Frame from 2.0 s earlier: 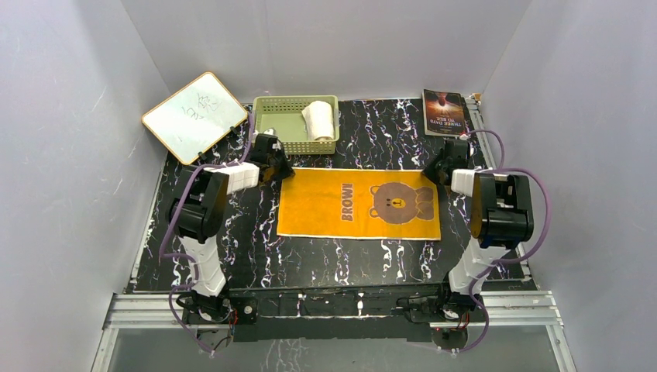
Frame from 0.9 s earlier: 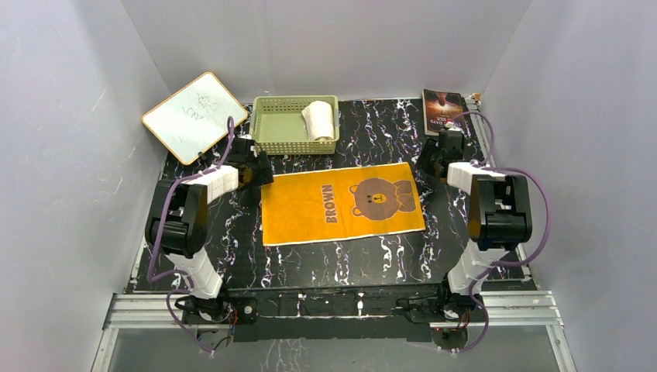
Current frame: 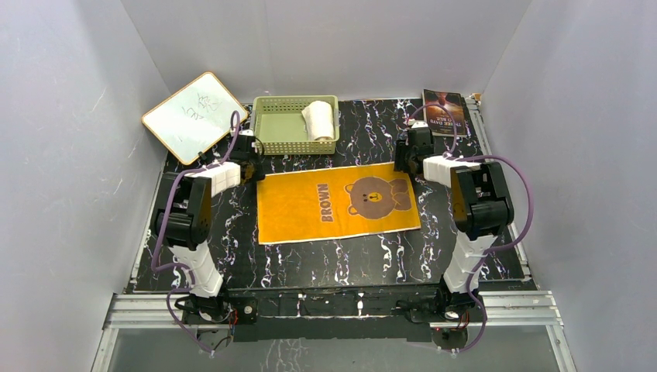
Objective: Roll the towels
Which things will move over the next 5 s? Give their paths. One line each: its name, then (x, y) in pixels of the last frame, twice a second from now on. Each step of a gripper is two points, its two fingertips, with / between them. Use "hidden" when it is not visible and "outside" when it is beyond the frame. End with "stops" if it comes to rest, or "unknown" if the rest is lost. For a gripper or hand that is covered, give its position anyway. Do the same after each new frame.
orange and brown bear towel: (338, 202) (335, 200) (335, 200) (335, 201) (335, 202) (336, 202) (336, 202) (329, 199) (324, 183) (325, 182) (324, 193)
robot's left gripper: (253, 178)/(260, 176) (259, 175)/(260, 174) (260, 176)/(261, 176) (257, 178)/(258, 178) (256, 179)/(257, 179) (255, 180)/(257, 180) (255, 180)/(256, 180) (252, 168)/(254, 168) (243, 150)/(244, 150) (243, 144)/(244, 144) (239, 170)/(240, 169)
robot's right gripper: (399, 166)/(413, 166) (392, 161)/(409, 161) (383, 159)/(400, 157) (381, 161)/(398, 159) (385, 160)/(403, 159) (388, 159)/(404, 159) (391, 157)/(403, 157) (395, 161)/(397, 161) (399, 146)/(401, 146) (399, 149)/(401, 149) (397, 175)/(399, 175)

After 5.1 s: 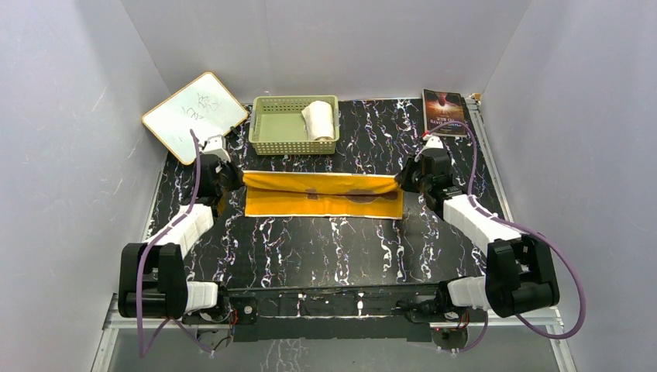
orange and brown bear towel: (323, 194) (322, 197) (321, 198) (320, 199) (319, 199) (317, 200) (315, 200) (311, 200) (304, 197) (293, 196) (289, 196)
robot's left gripper: (239, 171)/(241, 171) (237, 185)/(248, 182) (238, 164)/(252, 161) (268, 185)/(274, 183) (254, 195)/(262, 192) (233, 179)/(249, 173) (224, 187)/(238, 179) (237, 193)/(244, 189) (235, 189)/(236, 189) (224, 180)/(225, 180) (220, 181)/(221, 181)
robot's right gripper: (397, 177)/(399, 177) (393, 189)/(409, 192) (389, 178)/(400, 181) (382, 193)/(387, 195) (403, 193)/(407, 195) (397, 186)/(408, 191) (379, 188)/(390, 193) stops

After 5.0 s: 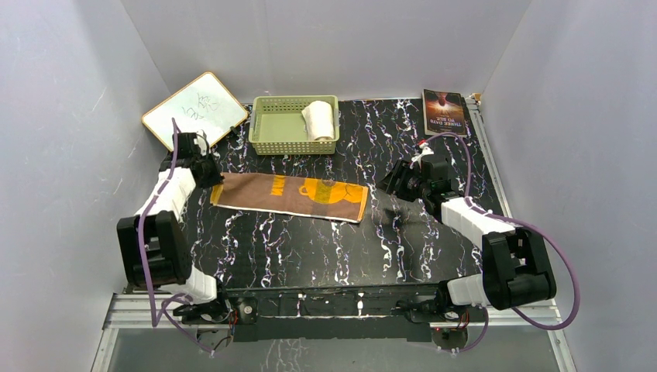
orange and brown bear towel: (289, 196) (289, 196) (289, 196) (286, 196) (285, 196) (298, 199) (308, 198) (312, 199) (316, 199) (320, 200) (323, 200)
robot's left gripper: (220, 181)/(221, 181) (214, 176)/(223, 174) (212, 189)/(230, 185) (220, 190)/(222, 190) (209, 183)/(211, 183) (266, 187)/(267, 187) (304, 190)/(305, 189) (323, 183)/(324, 183) (334, 186)/(335, 186) (335, 193)/(337, 193) (339, 193)/(341, 193)
robot's right gripper: (377, 185)/(389, 189) (374, 193)/(386, 198) (372, 193)/(383, 197) (371, 193)/(383, 197) (373, 194)/(385, 198) stops

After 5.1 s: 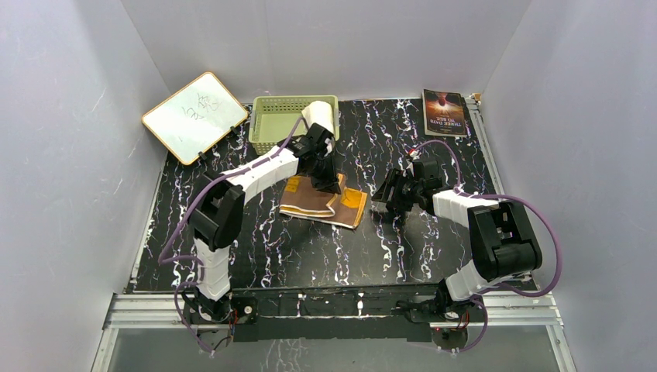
robot's left gripper: (339, 193)/(340, 193) (341, 191)/(342, 191) (337, 190)/(354, 188) (303, 167)/(306, 166) (300, 188)/(301, 187) (292, 190)/(298, 188) (291, 185)/(298, 183) (290, 188)/(297, 185) stops
robot's right gripper: (373, 197)/(387, 203) (373, 197)/(387, 203) (374, 196)/(389, 200) (348, 180)/(357, 181) (348, 196)/(355, 197) (353, 170)/(368, 170) (347, 184)/(358, 181) (347, 188)/(353, 186) (346, 182)/(347, 182) (342, 185)/(344, 185) (347, 193)/(348, 193)

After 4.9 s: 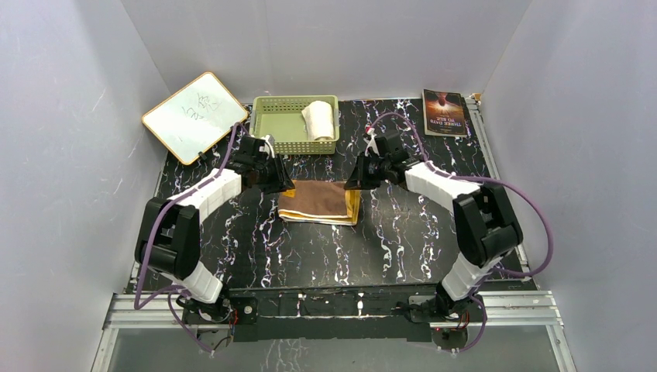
orange and brown bear towel: (319, 202) (321, 202) (331, 201) (342, 200) stops
robot's left gripper: (286, 189)/(293, 186) (288, 193)/(296, 190) (288, 200)/(295, 198) (303, 213)/(311, 211) (313, 201)/(314, 201) (314, 211)/(315, 211) (329, 225)/(330, 224) (313, 189)/(321, 188) (293, 206)/(303, 203) stops
robot's right gripper: (345, 187)/(347, 187) (352, 195)/(354, 196) (350, 184)/(358, 186) (354, 165)/(371, 163) (357, 183)/(358, 183) (354, 182)/(356, 182) (339, 177)/(340, 177) (332, 189)/(350, 178) (331, 248)/(337, 227) (327, 233)/(330, 222) (328, 235)/(329, 233)

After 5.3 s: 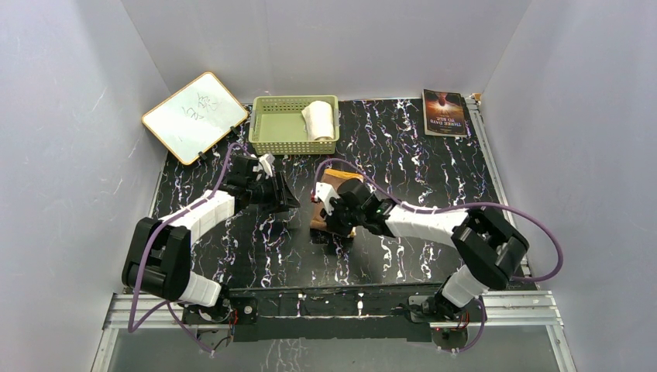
robot's left gripper: (288, 208)/(299, 204) (290, 207)/(300, 203) (298, 203)/(302, 202) (319, 216)/(320, 215) (319, 210)/(319, 209) stops
robot's right gripper: (327, 229)/(327, 227) (323, 219)/(324, 218) (324, 220)/(325, 220) (324, 220)/(325, 220) (323, 214)/(330, 213) (330, 205)/(332, 205) (333, 213)/(334, 213) (348, 213)/(349, 213) (321, 222)/(334, 208) (332, 228)/(338, 216) (331, 215)/(335, 210)

